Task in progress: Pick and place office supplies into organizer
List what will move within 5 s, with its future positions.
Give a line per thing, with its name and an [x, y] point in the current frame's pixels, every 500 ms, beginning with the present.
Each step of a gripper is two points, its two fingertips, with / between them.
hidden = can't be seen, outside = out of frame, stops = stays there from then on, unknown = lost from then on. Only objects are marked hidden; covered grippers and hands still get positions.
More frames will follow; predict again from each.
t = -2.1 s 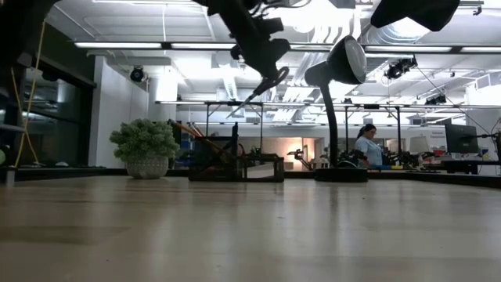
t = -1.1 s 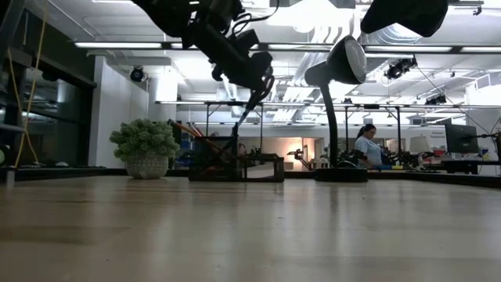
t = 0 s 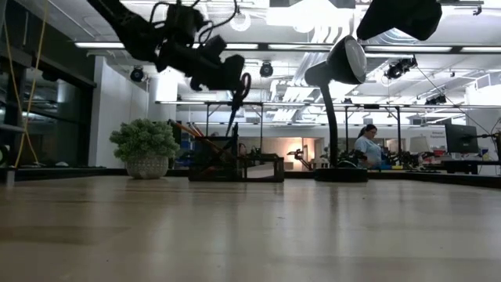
red and black scissors: [238, 102] [233, 111] [230, 118] [230, 123] stops
robot's left gripper: [241, 88]/[245, 87] [233, 101]/[236, 100] [232, 106]/[235, 105] [232, 109]/[235, 109] [228, 114]/[237, 112] [228, 114]/[237, 111] [223, 111]/[231, 108] [215, 89]/[221, 86] [201, 57]/[200, 50] [180, 29]/[179, 23] outside
robot's right gripper: [359, 34]/[359, 35] [357, 36]/[357, 37] [356, 36]/[356, 36] [356, 35]/[356, 36] [355, 35]/[355, 36] [354, 35]/[354, 36] [351, 35]/[351, 36] [347, 35]/[347, 35] [341, 33]/[342, 33] [351, 29]/[351, 30] [353, 25]/[353, 25]

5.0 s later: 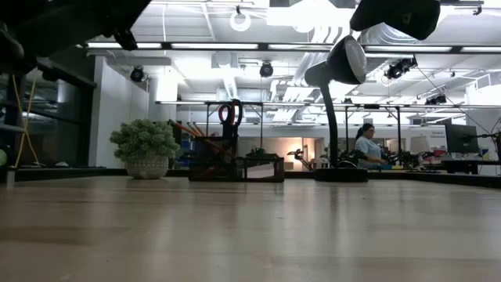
robot's left gripper: outside outside outside outside [115, 2]/[115, 1] stops
robot's right gripper: [353, 25]/[353, 25] [353, 22]/[353, 23] [367, 21]/[367, 22] [371, 31]/[371, 32] [356, 67]/[356, 68] [349, 41]/[349, 42] [377, 52]/[377, 53] [383, 68]/[383, 69] [390, 66]/[390, 66] [407, 46]/[407, 46] [422, 25]/[422, 25]

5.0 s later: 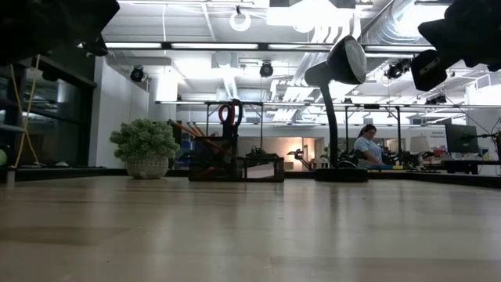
robot's right gripper: [422, 25]/[422, 25] [423, 10]/[423, 10] [413, 48]/[413, 48] [407, 54]/[406, 54] [404, 57]/[403, 58] stops

